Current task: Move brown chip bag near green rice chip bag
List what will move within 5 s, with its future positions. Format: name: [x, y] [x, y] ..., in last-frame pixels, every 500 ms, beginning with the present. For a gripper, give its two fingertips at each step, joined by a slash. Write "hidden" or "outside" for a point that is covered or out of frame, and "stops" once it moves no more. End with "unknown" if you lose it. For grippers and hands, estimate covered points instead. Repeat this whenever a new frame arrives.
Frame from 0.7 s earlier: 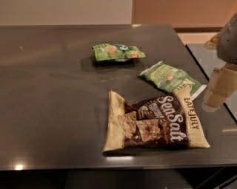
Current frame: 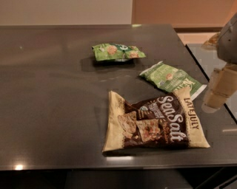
brown Sea Salt chip bag: [154, 121] [154, 121] [154, 121] [154, 121] [154, 121] [154, 121] [154, 121] [154, 122] [155, 118] [154, 106] [149, 83]
robot gripper: [202, 46]/[208, 111] [189, 53]/[202, 119] [179, 59]/[196, 126] [167, 71]/[182, 135] [161, 80]/[176, 140] [158, 86]/[174, 144] [157, 91]/[171, 144] [156, 100]/[167, 140] [158, 105]/[165, 128] [158, 99]/[162, 110] [154, 76]/[157, 85]

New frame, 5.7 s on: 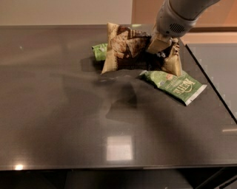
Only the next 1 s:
brown Sea Salt chip bag: [142, 51] [137, 49] [132, 48]
robot gripper: [148, 45]/[150, 52] [143, 44]/[145, 51] [138, 43]/[140, 50]

